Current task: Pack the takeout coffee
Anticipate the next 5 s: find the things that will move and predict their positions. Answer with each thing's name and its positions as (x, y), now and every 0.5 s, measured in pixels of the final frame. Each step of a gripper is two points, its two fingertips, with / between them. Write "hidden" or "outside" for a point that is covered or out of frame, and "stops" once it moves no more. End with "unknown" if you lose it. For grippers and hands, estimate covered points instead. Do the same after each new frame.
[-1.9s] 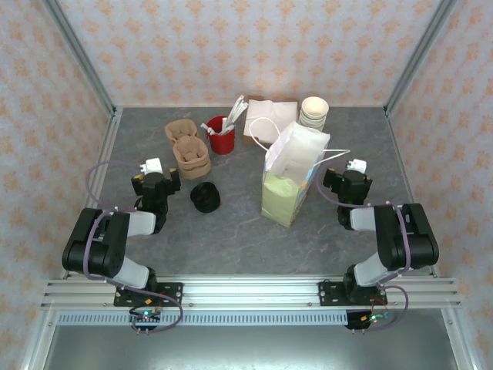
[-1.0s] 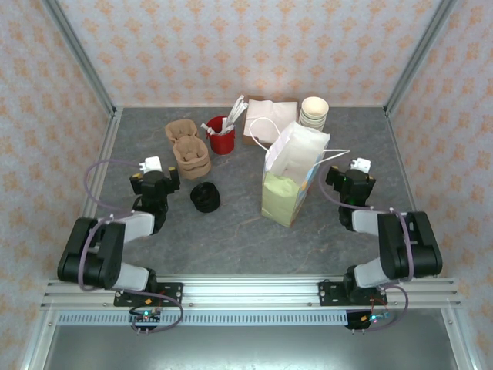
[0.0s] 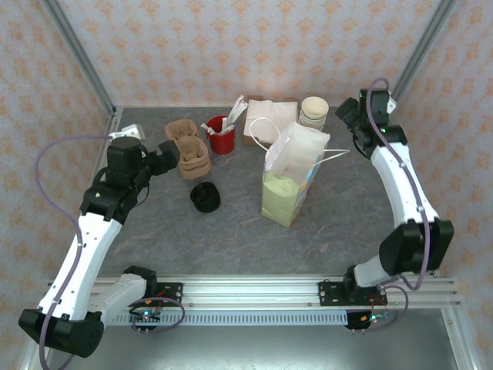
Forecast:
green paper cup: (313, 111) (313, 111) (313, 111) (313, 111) (313, 111) (313, 111) (313, 109) (319, 94) (315, 104) (313, 109) (313, 109)
stack of paper cups: (312, 121) (312, 121) (312, 121) (312, 121) (312, 121) (312, 121) (310, 119) (313, 106) (312, 116) (310, 119) (311, 120)
robot's left gripper: (141, 156)/(170, 146) (151, 160)/(180, 153) (149, 163)/(178, 156) (146, 165)/(176, 157) (145, 167)/(175, 159) (145, 167)/(175, 159) (144, 168)/(174, 160) (142, 168)/(173, 160) (143, 170)/(173, 162) (144, 172)/(174, 164) (144, 175)/(174, 166)
robot's right gripper: (347, 110)/(365, 127) (326, 102)/(341, 114) (320, 101)/(332, 110) (322, 104)/(333, 112) (324, 105)/(332, 111) (325, 108)/(330, 112) (328, 110)/(328, 111) (336, 96)/(336, 96) (332, 104)/(332, 104) (327, 108)/(328, 109) (325, 103)/(330, 106)

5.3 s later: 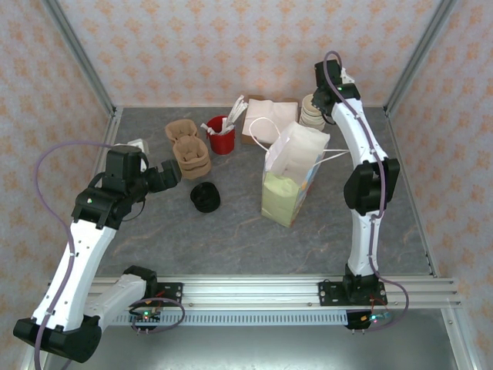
green paper cup: (313, 109) (313, 107) (314, 104) (318, 103) (339, 101) (362, 159) (339, 222) (307, 237) (254, 234) (236, 226) (237, 218)
robot's left gripper: (143, 176)/(174, 168) (143, 176)/(173, 168) (143, 176)/(173, 168) (141, 176)/(171, 168) (140, 184)/(170, 176) (146, 194)/(175, 188) (155, 204)/(182, 197) (162, 206)/(188, 197) (168, 203)/(191, 195) (177, 203)/(194, 195) (184, 199)/(197, 193)
robot's right gripper: (325, 103)/(330, 106) (325, 105)/(327, 106) (327, 104)/(328, 104) (336, 97)/(336, 97) (353, 98)/(353, 98) (386, 158)/(386, 158) (359, 223)/(359, 223) (326, 228)/(326, 228) (261, 225)/(261, 225) (244, 212)/(244, 212) (252, 208)/(252, 208)

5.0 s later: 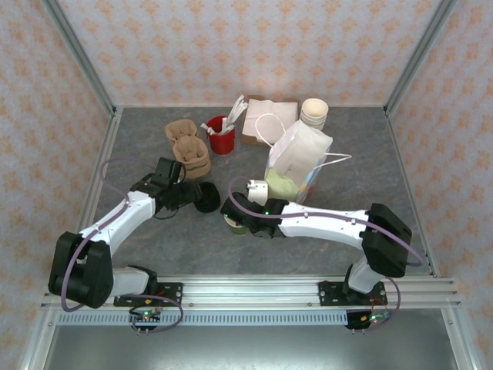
black cup lid: (205, 195) (205, 195) (205, 195) (205, 194) (204, 190) (202, 183) (203, 187) (203, 189) (204, 190) (208, 187) (216, 182)
robot's left gripper: (184, 199)/(196, 193) (188, 199)/(197, 194) (190, 198)/(196, 195) (193, 197)/(197, 195) (192, 193)/(195, 192) (187, 186)/(190, 185) (191, 193)/(194, 191) (196, 192)/(198, 191) (198, 192)/(201, 191) (198, 191)/(202, 190) (190, 182)/(207, 178)
robot's right gripper: (251, 208)/(251, 208) (259, 205)/(259, 205) (254, 207)/(258, 208) (248, 202)/(258, 203) (241, 195)/(252, 197) (225, 181)/(237, 183) (212, 178)/(225, 178) (215, 181)/(227, 181) (218, 181)/(227, 180) (224, 180)/(227, 180) (234, 179)/(234, 179)

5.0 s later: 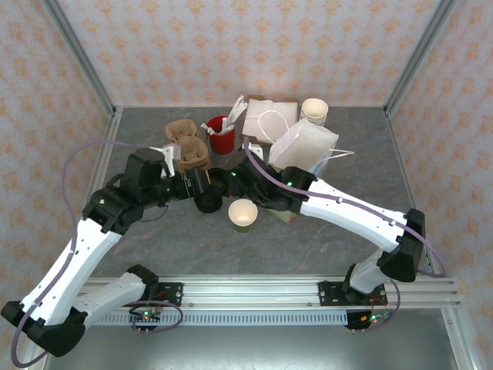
black cup lid: (216, 182) (228, 177) (222, 187) (179, 233) (173, 240) (173, 240) (173, 240) (173, 240) (174, 240) (194, 226) (228, 203)
robot's left gripper: (189, 181)/(207, 177) (182, 157)/(202, 161) (196, 162)/(208, 188) (193, 166)/(208, 181) (159, 214)/(182, 207) (155, 242)/(178, 231) (160, 240)/(182, 233) (161, 243)/(182, 235) (164, 242)/(181, 235) (171, 233)/(189, 227) (212, 192)/(233, 195)
robot's right gripper: (235, 179)/(235, 179) (243, 177)/(243, 177) (250, 176)/(250, 176) (243, 178)/(243, 178) (245, 172)/(245, 172) (250, 166)/(253, 166) (252, 168)/(255, 168) (254, 168)/(258, 168) (260, 168)/(264, 168) (270, 167)/(274, 167) (291, 169)/(296, 169)

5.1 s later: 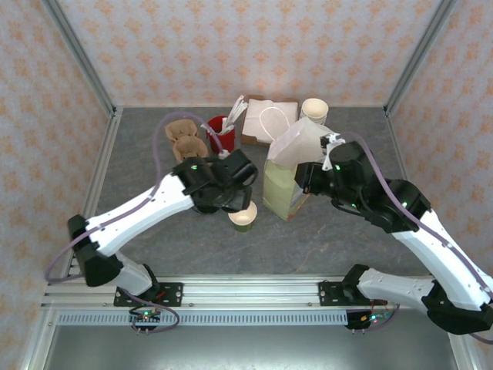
black cup lid: (235, 198) (242, 208) stops
robot's left gripper: (222, 193)/(242, 197) (233, 200)/(251, 207) (233, 205)/(251, 212) (233, 206)/(251, 212) (233, 207)/(251, 212) (236, 206)/(254, 212) (233, 205)/(257, 211) (231, 202)/(255, 208) (213, 206)/(237, 206) (219, 210)/(241, 207) (220, 212)/(241, 208)
robot's right gripper: (297, 169)/(302, 170) (314, 172)/(319, 173) (315, 172)/(320, 173) (306, 184)/(312, 185) (289, 202)/(294, 203) (288, 208)/(292, 209) (286, 208)/(290, 210) (278, 213)/(283, 214) (265, 214)/(273, 217) (256, 207)/(265, 211) (254, 204)/(264, 208)

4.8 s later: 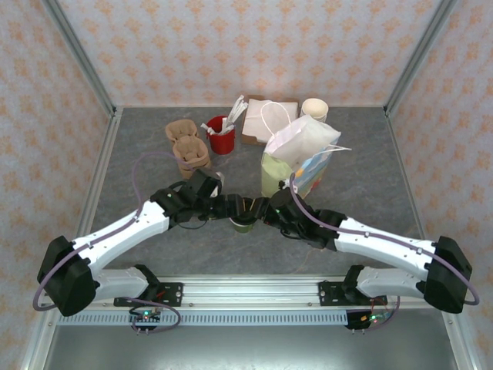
robot's left gripper: (220, 211)/(241, 207) (220, 213)/(240, 209) (220, 214)/(239, 209) (217, 214)/(237, 208) stops
robot's right gripper: (255, 205)/(265, 209) (251, 204)/(261, 208) (249, 206)/(259, 209) (246, 204)/(256, 208) (243, 204)/(254, 208) (243, 204)/(253, 208) (246, 207)/(256, 210) (248, 209)/(256, 212) (250, 210)/(256, 212) stops

